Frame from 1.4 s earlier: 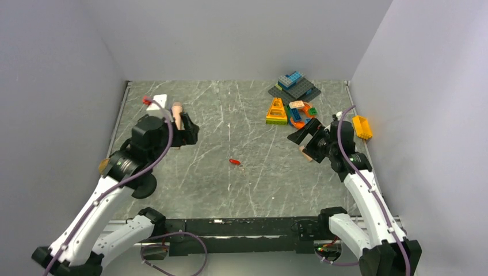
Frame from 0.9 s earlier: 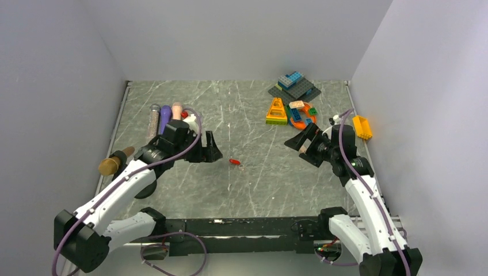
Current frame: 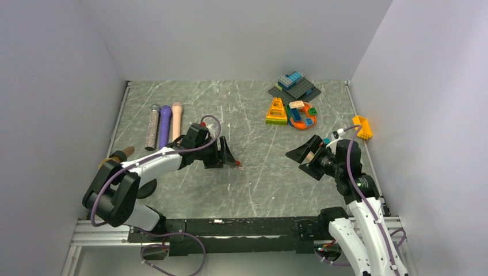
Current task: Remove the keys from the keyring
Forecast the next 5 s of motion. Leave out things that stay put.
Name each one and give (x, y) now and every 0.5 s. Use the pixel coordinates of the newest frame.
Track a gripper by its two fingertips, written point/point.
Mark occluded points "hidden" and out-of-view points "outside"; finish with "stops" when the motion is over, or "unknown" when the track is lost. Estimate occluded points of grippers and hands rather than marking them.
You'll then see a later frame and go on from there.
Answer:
keyring with key and red tag: (236, 162) (237, 162) (237, 161) (238, 161) (236, 151) (233, 129) (225, 108) (219, 95) stops
robot's left gripper: (223, 166)/(235, 163) (226, 167)/(235, 164) (231, 164)/(236, 163) (236, 161)/(236, 161) (234, 152)/(234, 152) (231, 132)/(231, 132) (224, 104)/(224, 104) (215, 93)/(215, 93) (214, 92)/(214, 92) stops
robot's right gripper: (287, 153)/(300, 166) (285, 152)/(295, 165) (283, 152)/(294, 166) (283, 150)/(294, 164) (283, 146)/(292, 158) (278, 130)/(284, 136) (260, 107)/(265, 105) (231, 102)/(234, 92) (222, 98)/(225, 88) (217, 98)/(218, 93) (215, 98)/(215, 97)

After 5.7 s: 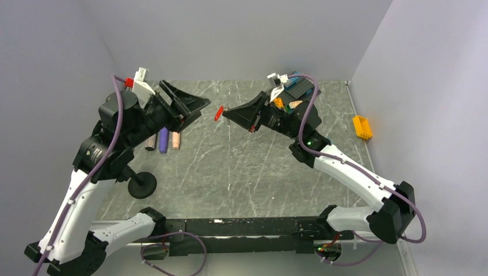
keyring with key and red tag: (222, 114) (226, 134) (231, 151) (234, 163) (233, 166) (233, 168) (234, 167) (235, 165) stops
robot's left gripper: (200, 112)/(209, 101) (205, 124)/(215, 132) (222, 143)/(224, 152) (230, 152)/(230, 157) (233, 157)/(233, 159) (234, 157)/(235, 160) (236, 155)/(237, 158) stops
robot's right gripper: (223, 112)/(223, 112) (230, 149)/(230, 149) (235, 161)/(235, 161) (235, 163)/(235, 163) (234, 166)/(234, 166) (234, 165)/(234, 165) (234, 165)/(234, 165) (234, 165)/(234, 165) (236, 165)/(236, 165) stops

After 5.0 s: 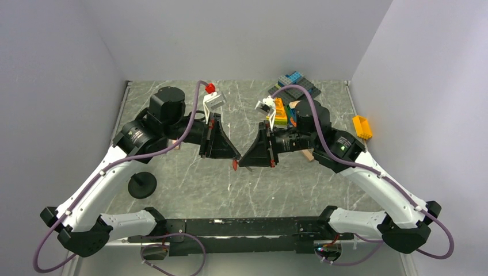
keyring with key and red tag: (239, 165) (239, 160) (240, 155) (239, 150) (237, 144) (235, 136) (232, 130) (230, 127) (230, 134) (234, 145) (234, 170)
robot's left gripper: (239, 156)/(239, 156) (240, 150)/(240, 150) (240, 145)/(240, 145) (240, 141)/(240, 141) (237, 134)/(237, 134) (235, 122)/(235, 122) (229, 115)/(229, 115) (229, 112)/(229, 112) (221, 107)/(224, 108) (214, 119)/(221, 132) (210, 137)/(211, 158)
robot's right gripper: (239, 163)/(239, 163) (241, 161)/(241, 157) (240, 153)/(241, 148) (240, 144)/(240, 144) (238, 137)/(238, 137) (236, 128)/(236, 128) (233, 124)/(233, 124) (232, 122)/(232, 122) (231, 128)/(231, 128) (235, 136)/(235, 136) (236, 162)/(235, 162)

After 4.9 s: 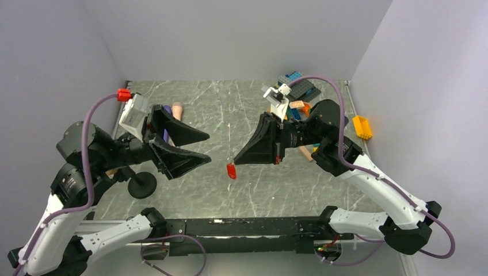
keyring with key and red tag: (233, 168) (238, 171) (237, 164) (235, 155) (235, 147) (235, 148) (236, 146) (235, 148) (236, 149) (234, 144) (235, 138)
robot's left gripper: (210, 135)/(212, 155) (218, 141)/(216, 160) (225, 140)/(223, 155) (223, 133)/(222, 146) (229, 133)/(230, 145) (228, 128)/(230, 143) (232, 135)/(234, 143) (234, 138)/(234, 141) (235, 140)/(235, 140) (235, 134)/(235, 134) (235, 130)/(235, 130)
robot's right gripper: (235, 160)/(235, 160) (241, 163)/(240, 163) (238, 156)/(238, 156) (237, 147)/(237, 147) (236, 140)/(236, 140) (234, 138)/(234, 138) (234, 139)/(234, 139) (236, 140)/(236, 140) (237, 141)/(237, 141) (236, 137)/(236, 134) (236, 131)/(236, 130)

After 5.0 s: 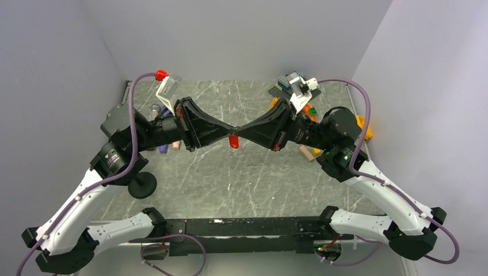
keyring with key and red tag: (235, 139) (231, 129) (240, 146) (245, 165) (229, 161) (228, 156) (230, 146) (233, 136) (243, 137) (249, 132) (244, 129)
robot's left gripper: (235, 130)/(235, 130) (228, 121)/(234, 138) (202, 129)/(216, 143) (219, 146)/(230, 152) (220, 142)/(229, 152) (214, 137)/(224, 153) (216, 138)/(221, 145) (218, 126)/(223, 134) (208, 114)/(210, 128) (224, 116)/(223, 137) (222, 106)/(223, 124)
robot's right gripper: (236, 131)/(236, 130) (234, 127)/(234, 127) (243, 142)/(243, 142) (246, 163)/(246, 163) (235, 157)/(235, 158) (234, 154)/(234, 154) (234, 139)/(235, 139) (233, 127)/(233, 127) (250, 132)/(250, 132) (252, 127)/(252, 127) (249, 124)/(249, 123)

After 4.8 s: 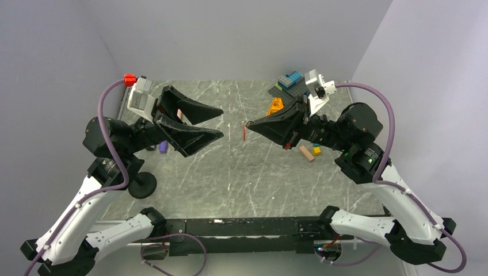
keyring with key and red tag: (247, 130) (240, 128) (241, 128) (245, 131) (242, 130) (236, 124) (237, 124) (237, 124) (243, 126) (245, 131) (242, 148)
robot's left gripper: (222, 110)/(222, 131) (225, 101)/(228, 115) (219, 102)/(221, 116) (218, 105)/(219, 119) (219, 107)/(220, 119) (226, 109)/(227, 116) (230, 108)/(231, 114) (234, 113)/(235, 118) (242, 118)/(242, 120) (244, 124)/(244, 124) (243, 143)/(243, 143)
robot's right gripper: (249, 124)/(249, 124) (242, 125)/(242, 125) (243, 121)/(243, 121) (247, 123)/(247, 123) (247, 123)/(247, 123) (241, 114)/(241, 114) (240, 116)/(240, 116) (240, 116)/(240, 116) (242, 117)/(242, 117) (245, 122)/(245, 122) (243, 140)/(243, 140)

